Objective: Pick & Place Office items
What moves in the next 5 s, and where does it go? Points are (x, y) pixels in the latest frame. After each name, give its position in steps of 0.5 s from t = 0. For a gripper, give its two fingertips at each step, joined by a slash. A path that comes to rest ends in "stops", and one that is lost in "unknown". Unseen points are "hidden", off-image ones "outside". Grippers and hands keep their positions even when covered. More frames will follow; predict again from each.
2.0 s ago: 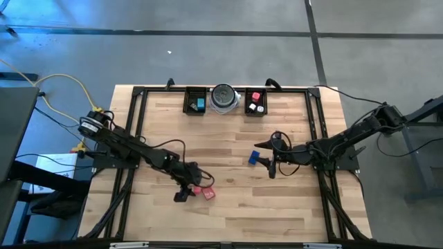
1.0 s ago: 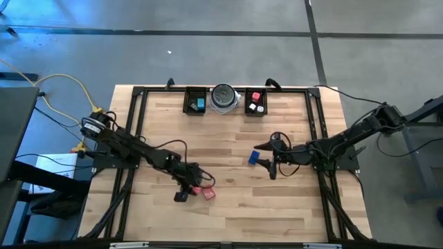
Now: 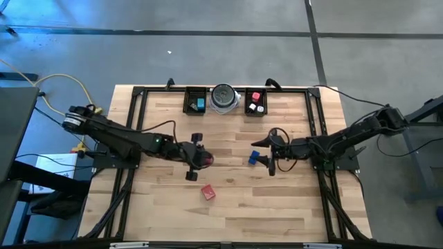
small pink and white eraser: (206, 160) (208, 156) (209, 151) (210, 149) (212, 148) (214, 147) (216, 145) (221, 144) (225, 144) stops
robot's left gripper: (212, 157)/(211, 163) (211, 148)/(211, 155) (212, 147)/(212, 154) (214, 146)/(214, 152) (220, 145)/(220, 151) (219, 142)/(219, 148) (220, 141)/(220, 147) (226, 143)/(226, 149) (229, 142)/(229, 148) (228, 143)/(228, 149) (228, 144)/(228, 153)
robot's right gripper: (249, 156)/(251, 145) (249, 156)/(249, 145) (248, 155)/(248, 144) (244, 153)/(244, 143) (226, 154)/(225, 144) (224, 147)/(224, 138) (221, 146)/(221, 137) (220, 146)/(220, 137) (220, 149)/(221, 140) stops

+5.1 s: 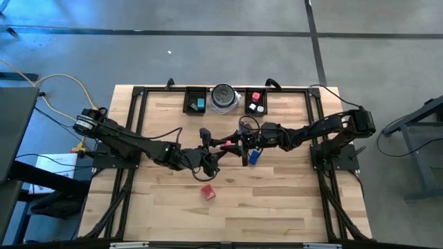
small pink and white eraser: (226, 143) (225, 141) (225, 142) (230, 135) (227, 136) (227, 142) (226, 144) (224, 145) (222, 145) stops
robot's left gripper: (227, 142)/(227, 151) (220, 137)/(223, 147) (213, 128)/(216, 139) (216, 133)/(218, 144) (219, 135)/(220, 147) (220, 134)/(221, 145) (224, 141)/(224, 152) (216, 132)/(217, 141) (217, 136)/(218, 144) (221, 144)/(221, 152) (223, 143)/(222, 152)
robot's right gripper: (221, 147)/(220, 142) (221, 145)/(220, 140) (221, 146)/(220, 140) (225, 139)/(224, 132) (221, 139)/(221, 133) (223, 148)/(222, 141) (222, 145)/(221, 138) (219, 149)/(218, 143) (218, 150)/(217, 144) stops

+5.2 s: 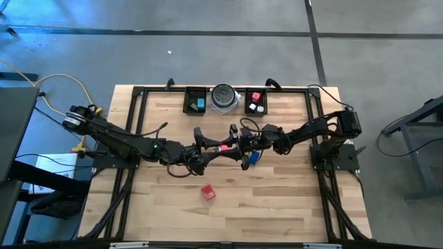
small pink and white eraser: (221, 148) (221, 148) (221, 147) (217, 146) (211, 144) (206, 142) (209, 141) (217, 140) stops
robot's left gripper: (222, 144)/(222, 152) (223, 147)/(223, 154) (223, 145)/(223, 152) (220, 143)/(220, 149) (209, 142)/(209, 149) (207, 138)/(206, 145) (209, 136)/(208, 142) (215, 135)/(214, 142) stops
robot's right gripper: (218, 153)/(216, 147) (218, 153)/(216, 148) (218, 153)/(216, 146) (218, 150)/(216, 143) (219, 138)/(218, 131) (221, 141)/(222, 135) (220, 140)/(221, 137) (221, 143)/(222, 141) (218, 146)/(220, 144) (216, 141)/(218, 139) (216, 139)/(218, 137)

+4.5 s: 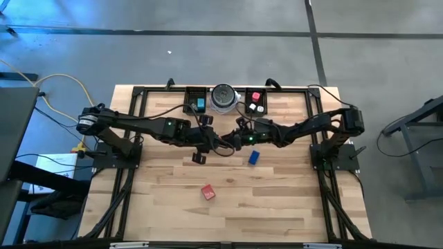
small pink and white eraser: (218, 140) (219, 139) (219, 139) (219, 139) (221, 138) (228, 131) (236, 122) (244, 113) (251, 106) (256, 103) (257, 102)
robot's left gripper: (216, 135)/(215, 142) (216, 133)/(216, 140) (218, 133)/(217, 140) (218, 133)/(217, 139) (219, 131)/(218, 139) (212, 123)/(212, 131) (200, 118)/(201, 127) (200, 133)/(200, 142) (199, 143)/(198, 152) stops
robot's right gripper: (216, 141)/(218, 139) (216, 139)/(218, 137) (216, 138)/(217, 137) (216, 138)/(217, 137) (217, 136)/(217, 135) (218, 137)/(218, 136) (227, 130)/(228, 128) (240, 112)/(242, 112) (250, 106)/(253, 106) (256, 104)/(259, 104) (257, 102)/(260, 102)

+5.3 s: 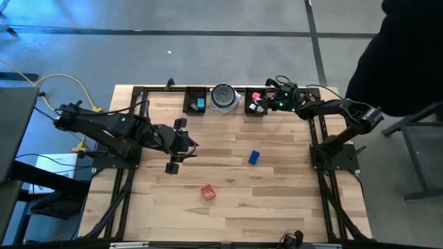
robot's left gripper: (199, 145)/(197, 155) (199, 146)/(198, 155) (199, 146)/(198, 155) (193, 136)/(193, 145) (177, 132)/(176, 141) (181, 144)/(179, 153) (164, 131)/(163, 140) (164, 134)/(163, 142) (172, 139)/(171, 148) stops
robot's right gripper: (258, 101)/(261, 102) (258, 101)/(262, 101) (257, 100)/(261, 101) (255, 95)/(255, 92) (287, 112)/(286, 106) (294, 133)/(293, 127) (308, 138)/(305, 131) (291, 140)/(288, 134) (279, 147)/(277, 141) (271, 164)/(268, 157) (253, 164)/(252, 157)

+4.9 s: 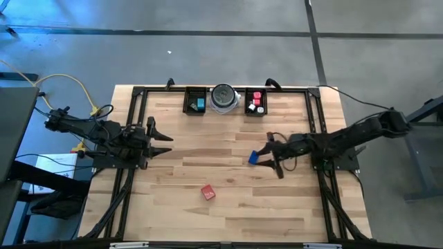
robot's left gripper: (175, 141)/(173, 150) (175, 142)/(173, 151) (189, 165)/(187, 172) (198, 173)/(195, 181) (196, 181)/(192, 188) (205, 177)/(201, 183) (212, 179)/(208, 186) (207, 179)/(203, 187) (207, 182)/(201, 193) (210, 191)/(201, 201) (212, 189)/(203, 199)

